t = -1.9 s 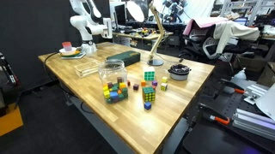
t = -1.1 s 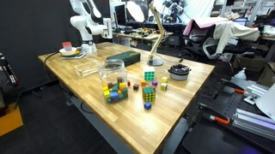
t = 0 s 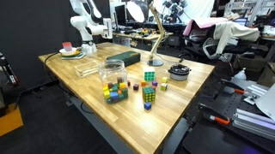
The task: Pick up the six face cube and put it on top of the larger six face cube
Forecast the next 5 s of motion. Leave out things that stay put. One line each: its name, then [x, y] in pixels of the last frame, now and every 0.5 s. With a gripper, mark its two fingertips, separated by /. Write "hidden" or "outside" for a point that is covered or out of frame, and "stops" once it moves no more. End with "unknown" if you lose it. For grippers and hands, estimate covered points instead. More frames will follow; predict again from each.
gripper: [215, 10]/[219, 16] [212, 12]/[217, 18] [206, 21]/[205, 29] [202, 26]/[198, 35] [197, 26]/[187, 35] [189, 34]/[173, 39] [189, 34]/[172, 39] [177, 45]/[158, 47] [172, 56]/[153, 57] [172, 57]/[153, 58] [170, 71]/[151, 72]

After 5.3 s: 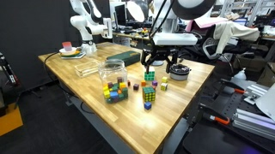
black-edged Rubik's cube: [149, 94] [149, 94] [149, 94] [149, 94] [149, 94] [148, 94] [147, 94] [146, 92] [143, 82] [142, 73] [141, 71]
gripper: [166, 72]/[148, 73] [168, 77]/[150, 79] [161, 83]/[144, 86] [156, 83]/[139, 85] [154, 85]/[138, 87] [155, 89]/[139, 91] [152, 92]/[142, 93] [147, 90]/[142, 91] [144, 81]/[141, 81] [143, 68]/[139, 68] [143, 69]/[139, 69]

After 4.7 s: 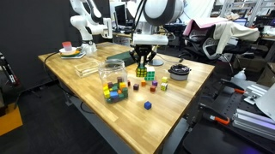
black-edged Rubik's cube: [141, 71] [141, 70] [139, 57] [140, 57] [141, 57] [147, 59] [150, 65] stops
gripper: [143, 69]/[139, 69] [143, 68]/[139, 68] [140, 55]/[137, 54] [141, 54]/[138, 54] [143, 54]/[139, 53] [149, 57]/[146, 57] [151, 63]/[148, 63] [152, 62]/[149, 62] [153, 62]/[150, 61] [152, 64]/[149, 64] [152, 64]/[149, 64]

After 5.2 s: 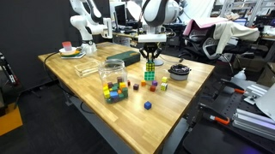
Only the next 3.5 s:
gripper: [152, 64]/[149, 64] [152, 64]/[149, 64] [152, 64]/[149, 64] [150, 65]/[147, 65] [152, 64]/[145, 64] [152, 64]/[144, 64] [154, 63]/[141, 64] [156, 64]/[142, 64]

